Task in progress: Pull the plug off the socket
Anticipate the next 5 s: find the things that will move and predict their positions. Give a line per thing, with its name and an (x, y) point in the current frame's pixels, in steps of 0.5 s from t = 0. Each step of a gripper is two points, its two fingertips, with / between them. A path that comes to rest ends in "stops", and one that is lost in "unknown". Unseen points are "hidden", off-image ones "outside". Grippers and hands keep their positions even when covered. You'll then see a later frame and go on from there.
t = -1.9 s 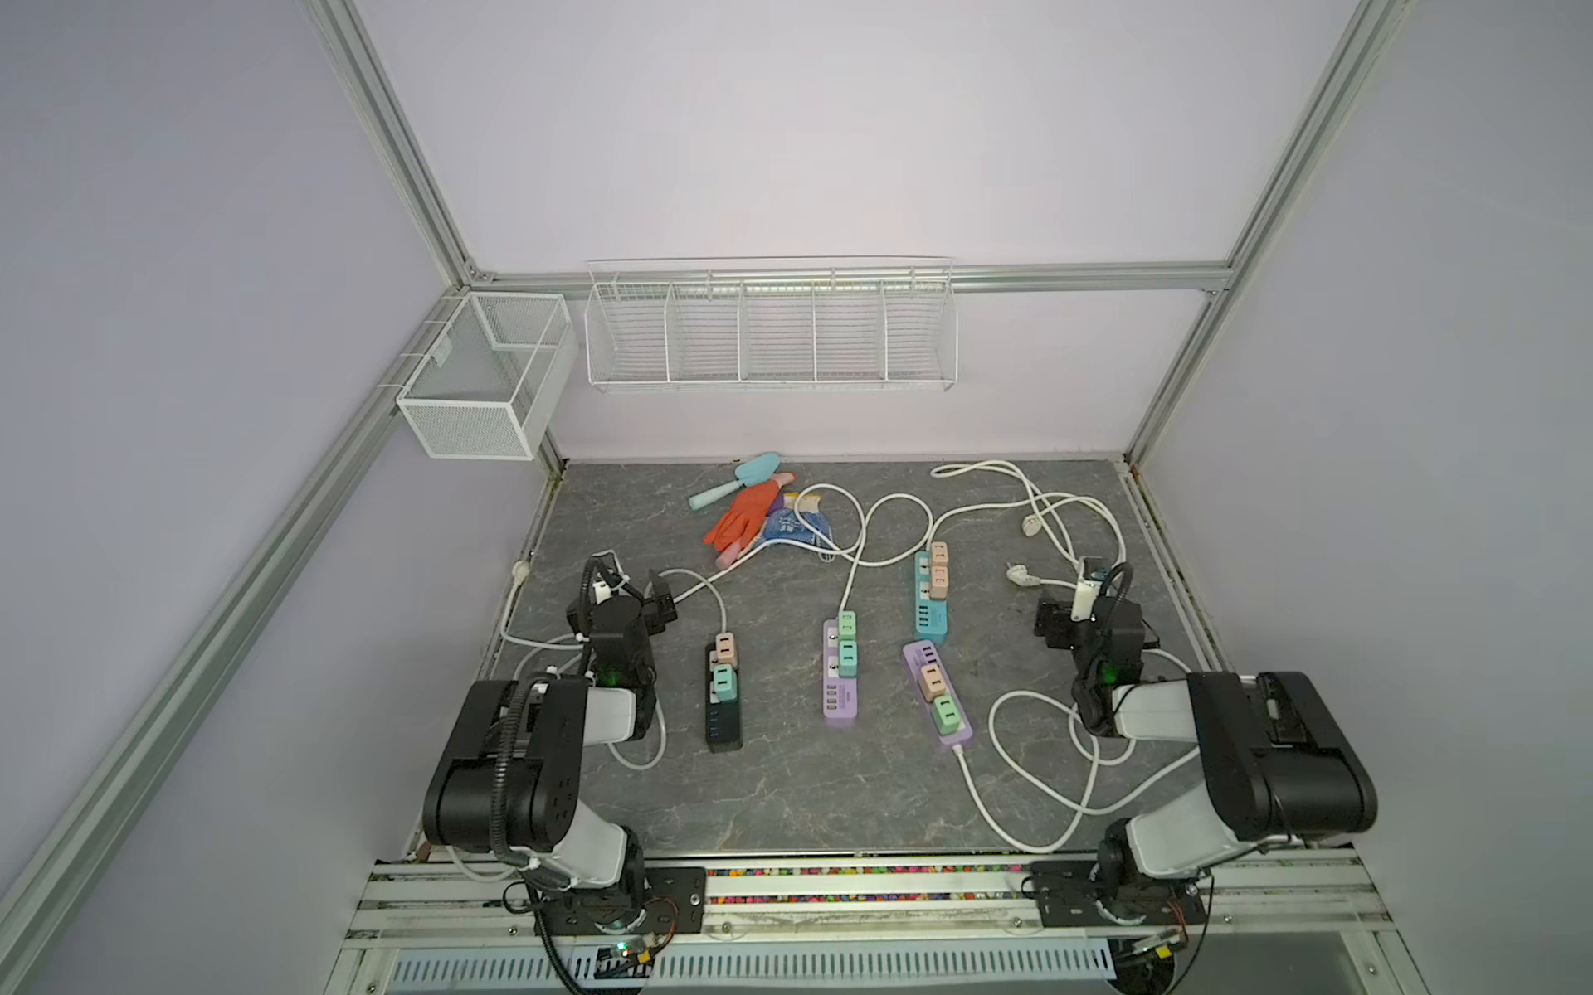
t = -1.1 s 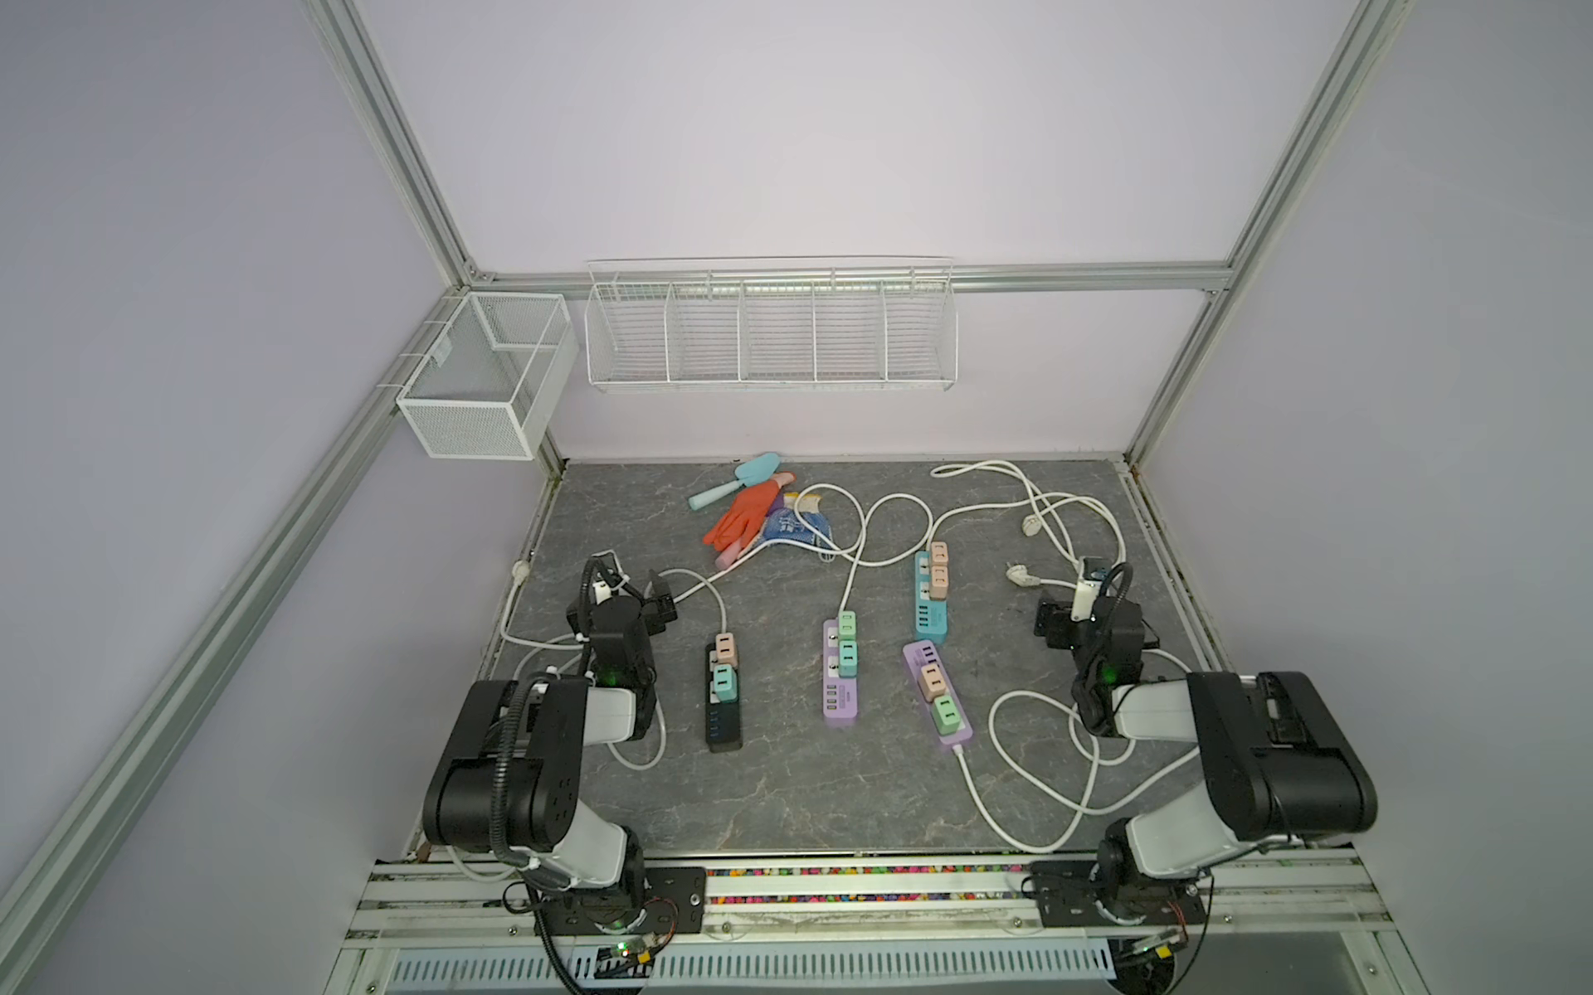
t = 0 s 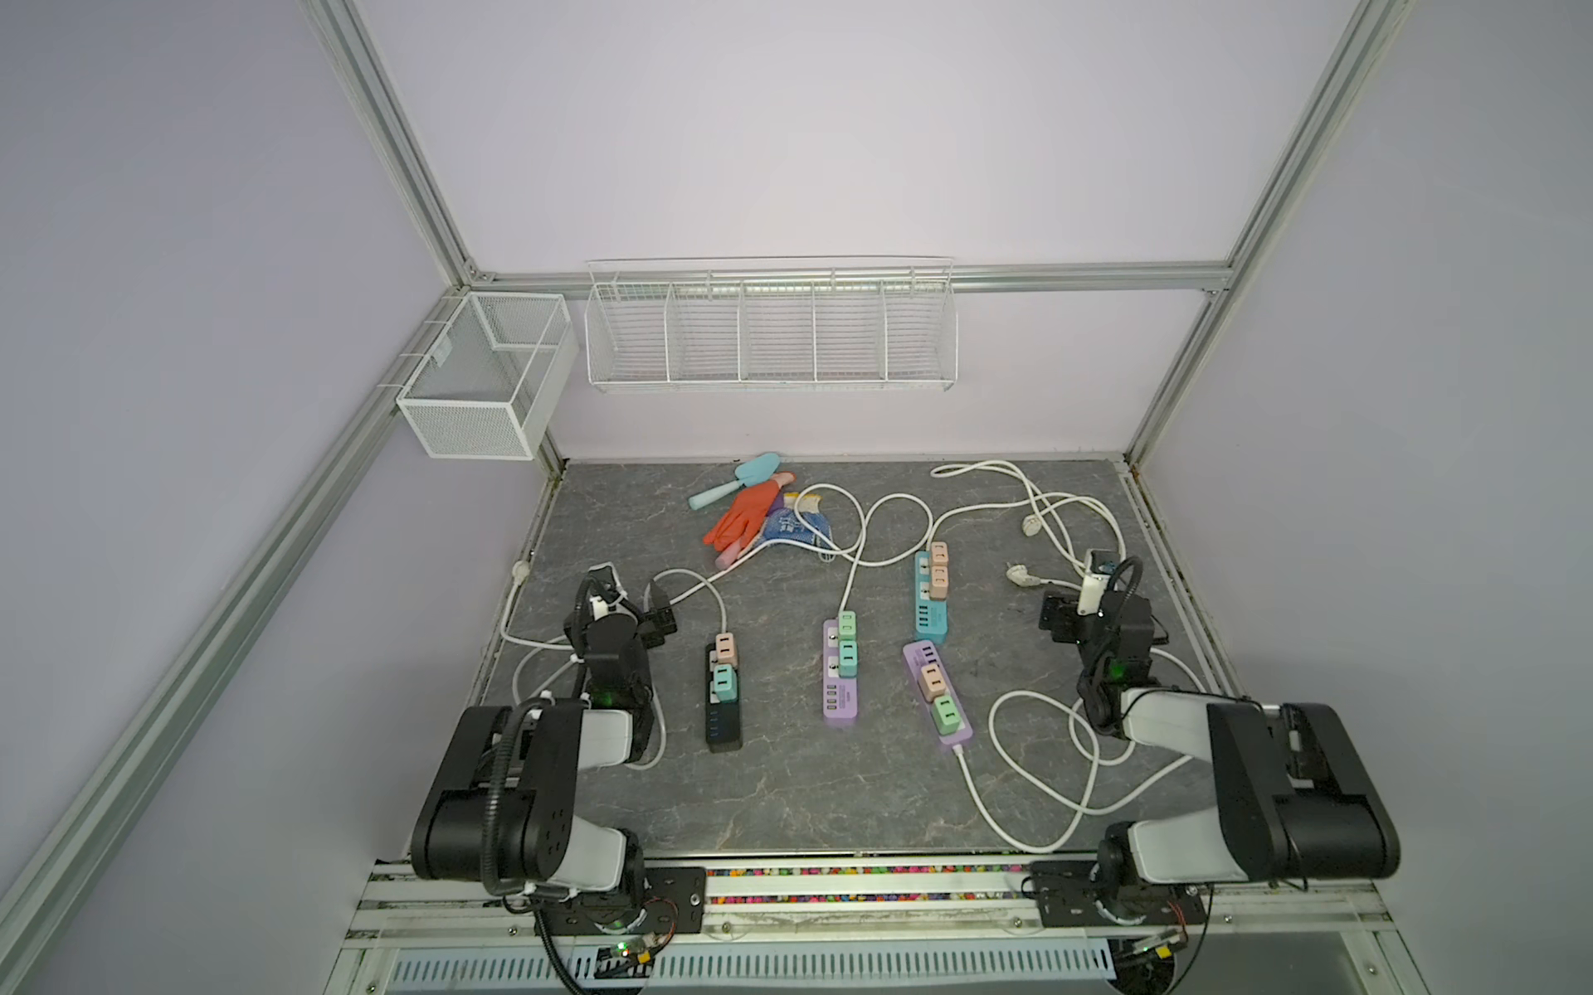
black power strip: (722, 694) (722, 694) (722, 694) (722, 694) (722, 694) (722, 694) (722, 694) (739, 690) (767, 683) stops
teal plug: (724, 682) (724, 682) (724, 682) (724, 682) (724, 682) (724, 682) (726, 682) (744, 677) (770, 665) stops
pink plug: (724, 647) (724, 647) (724, 647) (724, 647) (724, 647) (724, 647) (724, 647) (736, 643) (754, 636) stops
left gripper: (585, 582)/(655, 582) (570, 555)/(635, 555) (577, 576)/(630, 564) (624, 619)/(665, 604) (647, 663)/(682, 665) (668, 687)/(695, 702) (690, 680)/(706, 708) (714, 664)/(728, 704) (732, 655)/(750, 699) stops
right gripper: (1045, 597)/(1040, 632) (1063, 570)/(1055, 609) (1072, 572)/(1062, 605) (1005, 593)/(1009, 630) (928, 638)/(942, 675) (880, 661)/(902, 699) (868, 659)/(892, 700) (865, 657)/(890, 699) (861, 655)/(885, 698) (832, 655)/(855, 696) (790, 654)/(810, 692)

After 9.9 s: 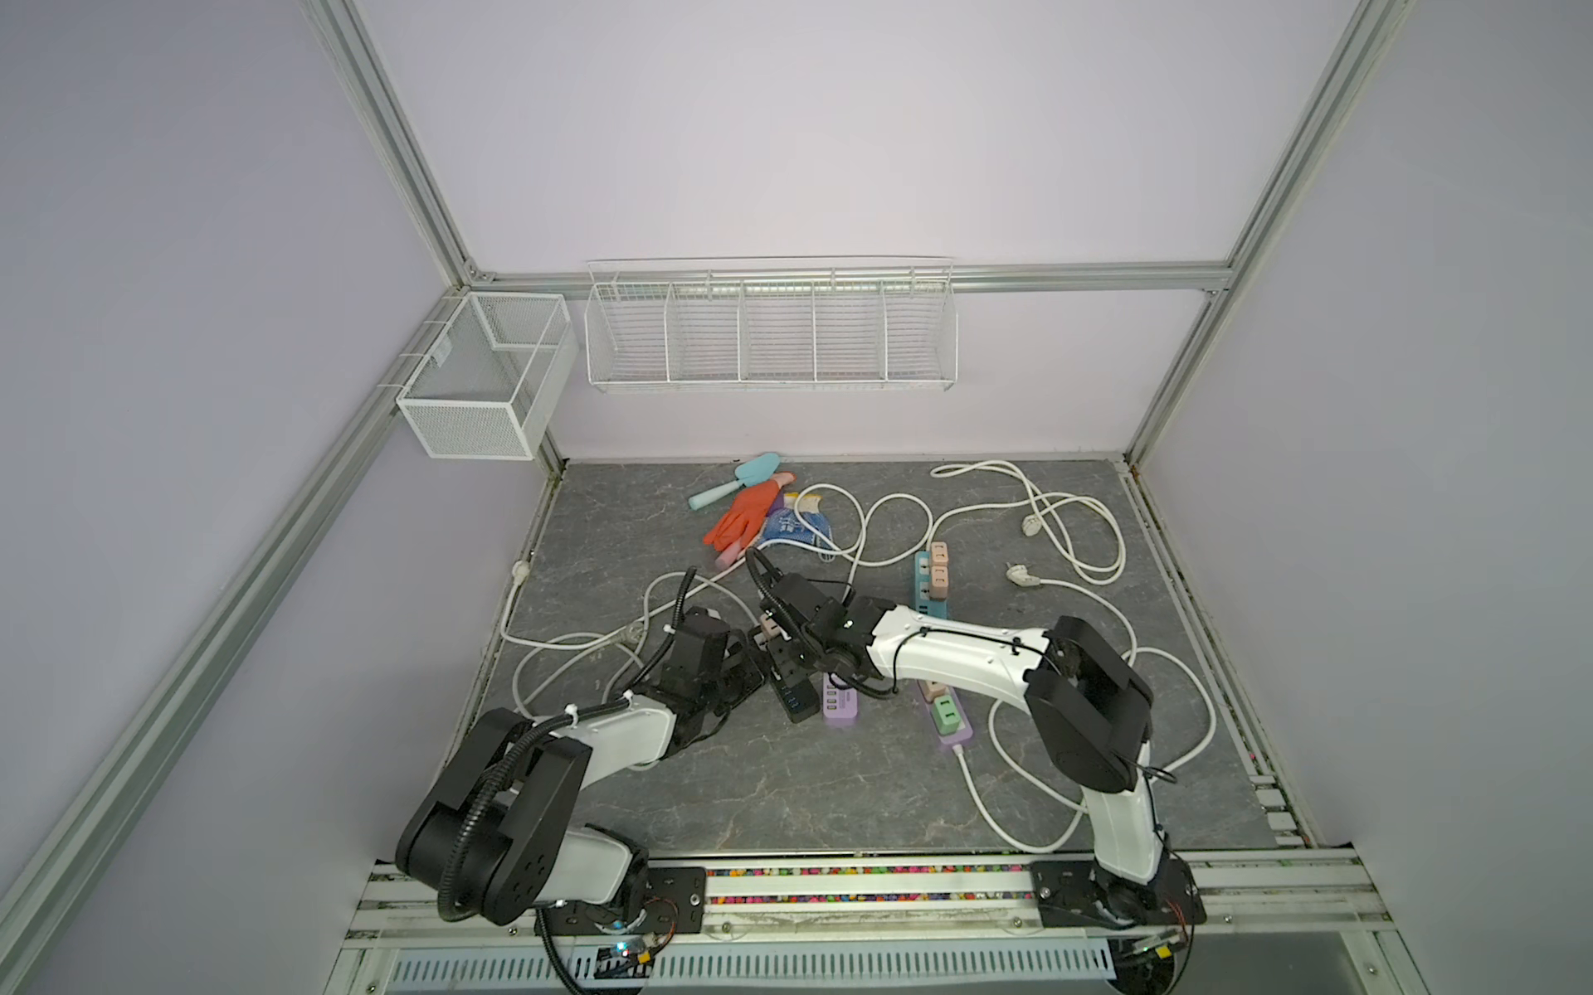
teal plug: hidden hidden hidden hidden hidden (741, 682) (717, 695) stops
left gripper: (754, 642)/(769, 677) (754, 640)/(769, 675) (753, 640)/(768, 676) (741, 647)/(756, 684) (712, 659)/(728, 693) (691, 672)/(707, 705) (684, 683)/(699, 717) (683, 687)/(698, 720) (687, 684)/(703, 716) (692, 676)/(709, 709) (702, 660)/(717, 695)
right gripper: (779, 647)/(799, 667) (785, 648)/(805, 668) (791, 649)/(810, 669) (791, 649)/(810, 669) (762, 658)/(778, 682) (734, 670)/(749, 695) (711, 683)/(727, 706) (700, 687)/(719, 709) (702, 682)/(722, 711) (708, 668)/(729, 705) (720, 648)/(743, 684)

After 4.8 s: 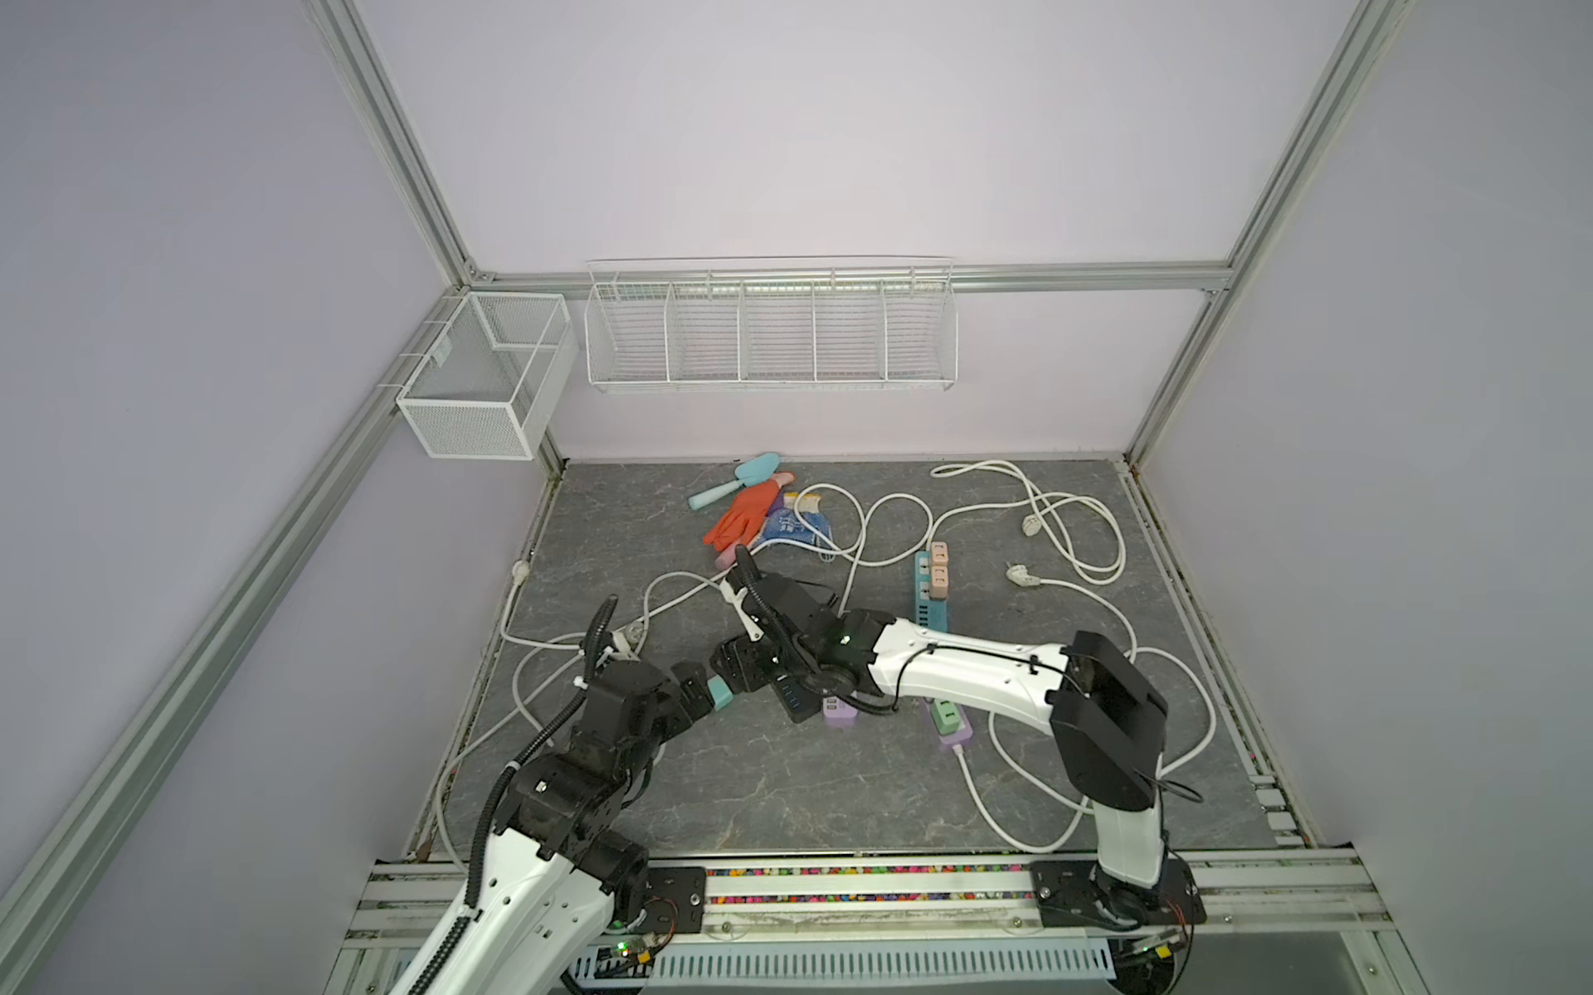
left gripper: (697, 667)/(712, 701) (708, 651)/(724, 685) (720, 635)/(737, 669) (730, 621)/(748, 656) (735, 618)/(752, 652) stops
right gripper: (714, 654)/(737, 692) (729, 638)/(752, 674) (745, 622)/(767, 656) (757, 610)/(779, 642) stops

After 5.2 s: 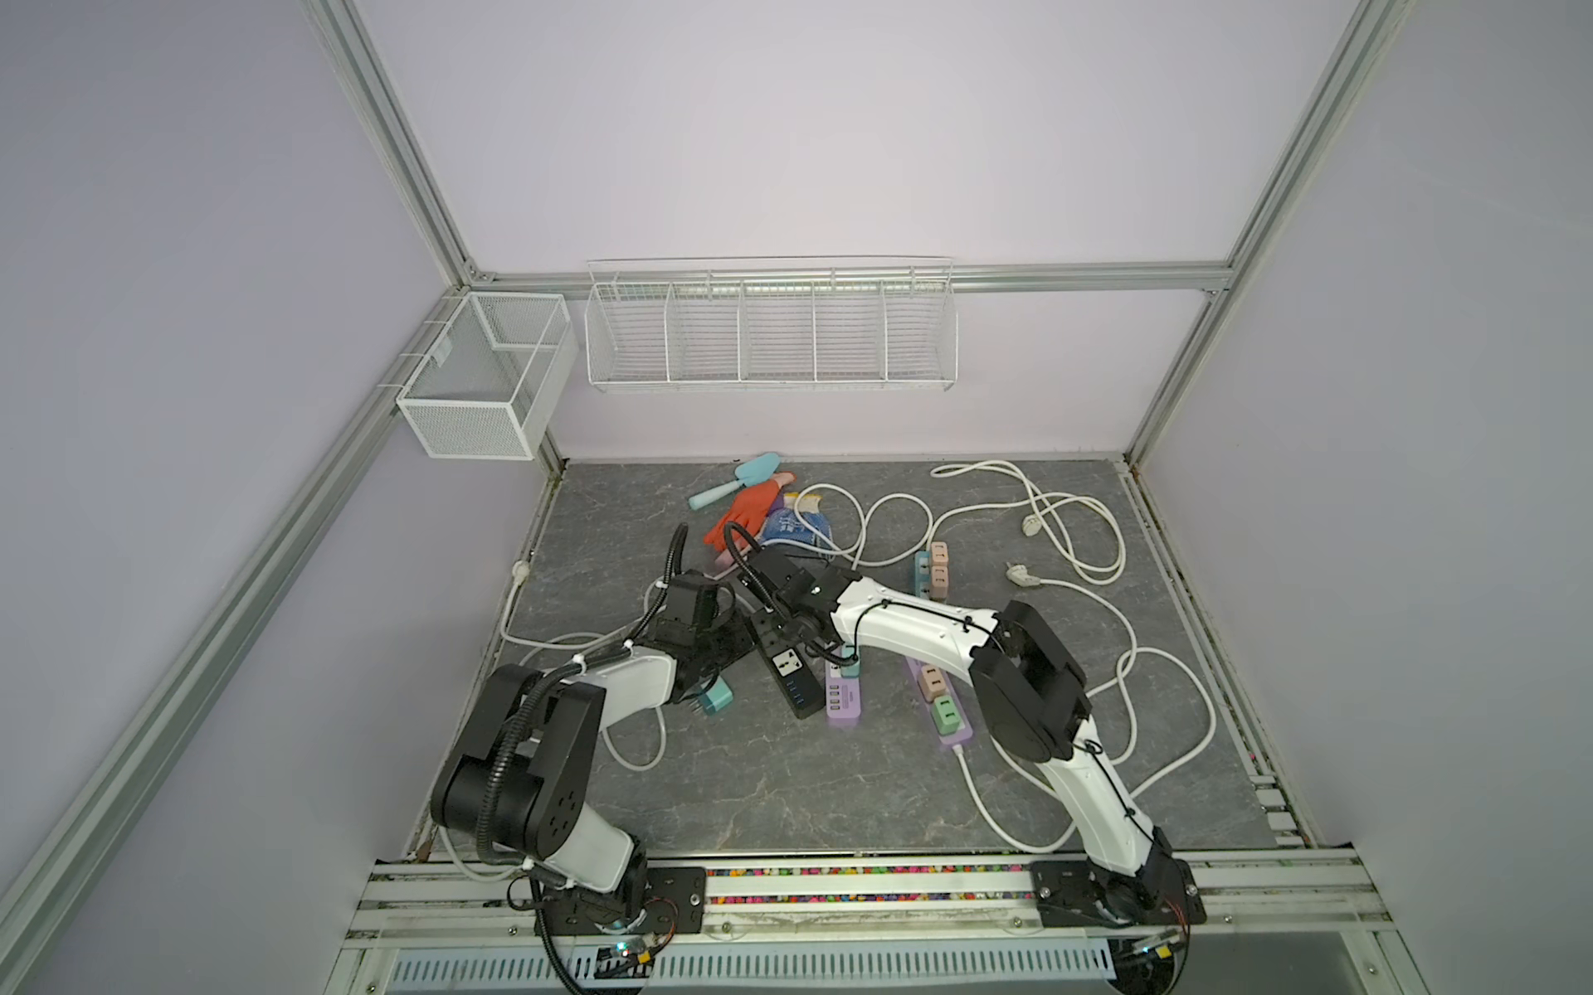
right gripper: (764, 617)/(784, 639) (766, 616)/(786, 638) (769, 615)/(789, 637) (771, 614)/(791, 636) (773, 613)/(793, 635) (775, 612)/(795, 634) (777, 612)/(796, 634) (777, 612)/(796, 634) (778, 609)/(798, 631) (784, 599)/(804, 622) (803, 589)/(818, 614)

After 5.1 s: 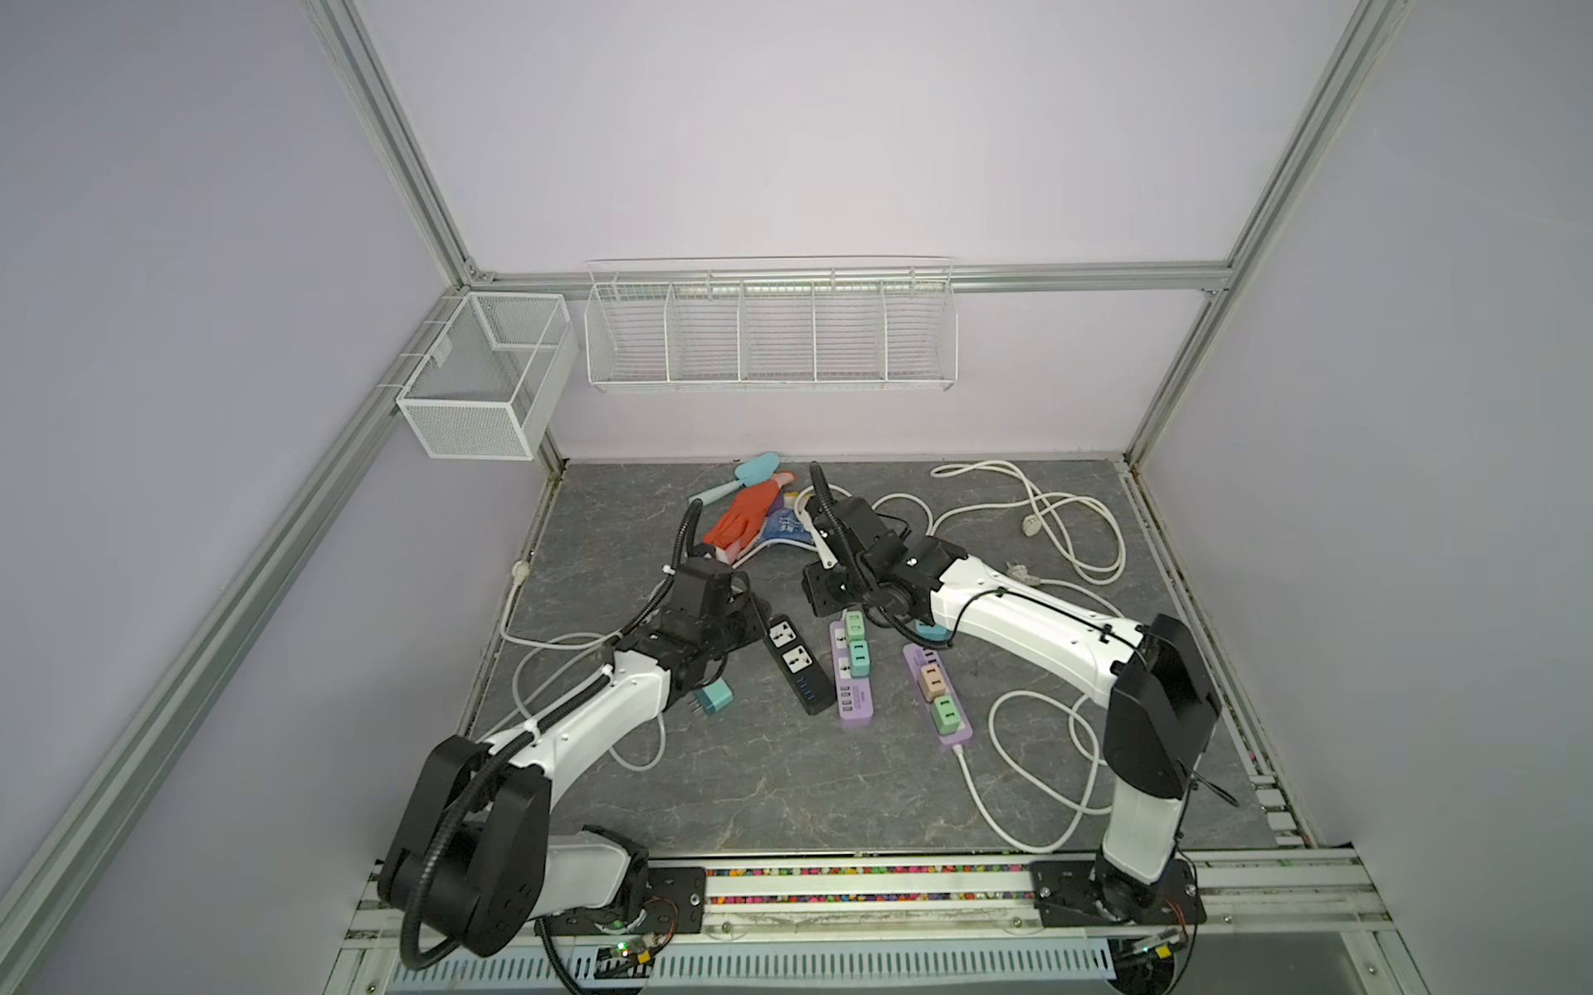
left gripper: (754, 602)/(767, 634) (724, 599)/(734, 639) (708, 633)/(718, 670) (700, 645)/(710, 683) (701, 651)/(711, 688) (704, 652)/(714, 689) (706, 638)/(718, 675) (721, 624)/(729, 664) (752, 618)/(764, 658) (807, 623)/(819, 661) (829, 626)/(835, 664)
right gripper: (806, 587)/(821, 612) (769, 612)/(787, 634) (742, 624)/(760, 647) (723, 631)/(740, 651) (715, 636)/(733, 656) (712, 635)/(732, 661) (716, 616)/(736, 646) (773, 596)/(791, 632) (832, 608)/(846, 647) (852, 628)/(860, 670) (852, 636)/(859, 678)

